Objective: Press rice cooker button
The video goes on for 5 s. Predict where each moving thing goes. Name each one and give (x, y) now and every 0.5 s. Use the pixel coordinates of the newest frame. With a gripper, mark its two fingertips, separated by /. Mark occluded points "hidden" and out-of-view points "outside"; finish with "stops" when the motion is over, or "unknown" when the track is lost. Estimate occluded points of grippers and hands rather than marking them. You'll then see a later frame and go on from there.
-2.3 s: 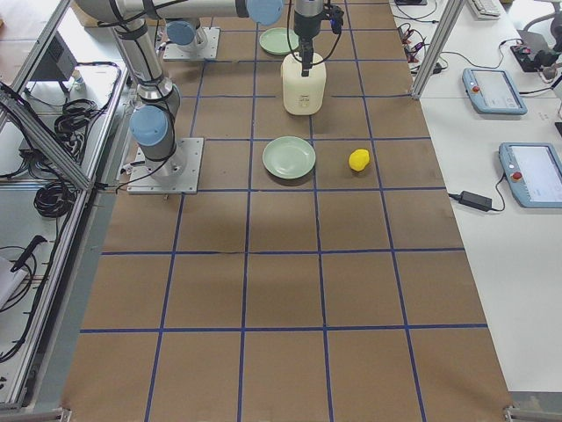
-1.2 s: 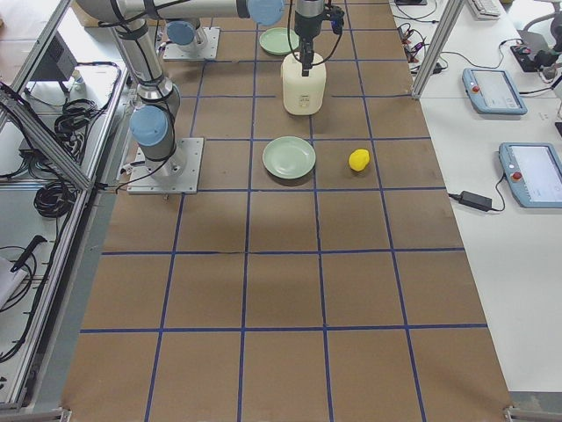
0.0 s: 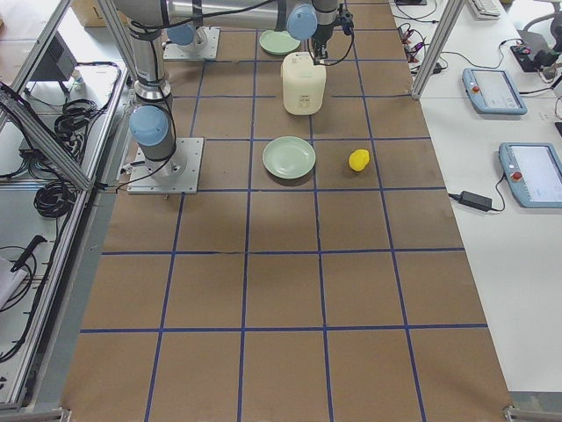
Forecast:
black robot gripper: (316, 64)/(317, 63) (316, 66)/(317, 65) (314, 68)/(316, 67) (311, 69)/(313, 68) (310, 69)/(312, 68) (309, 69)/(311, 68) (309, 71)/(311, 70) stops

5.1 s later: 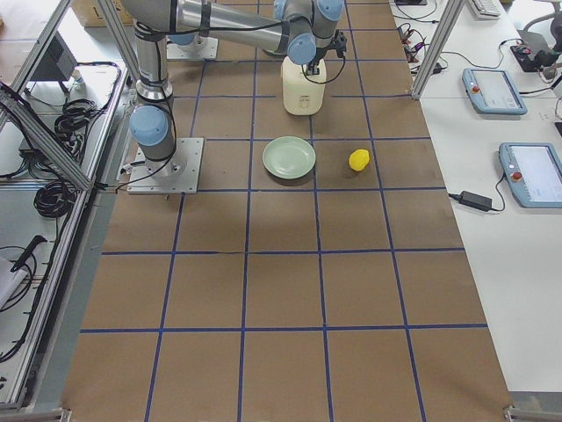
cream rice cooker lid: (304, 69) (304, 68) (304, 67) (304, 55) (304, 44) (305, 36) stops
black robot gripper: (308, 75)/(310, 74) (310, 74)/(312, 73) (312, 72)/(314, 71) (315, 69)/(317, 68) (315, 64)/(316, 62) (313, 62)/(314, 60) (308, 66)/(309, 64) (302, 71)/(303, 68) stops

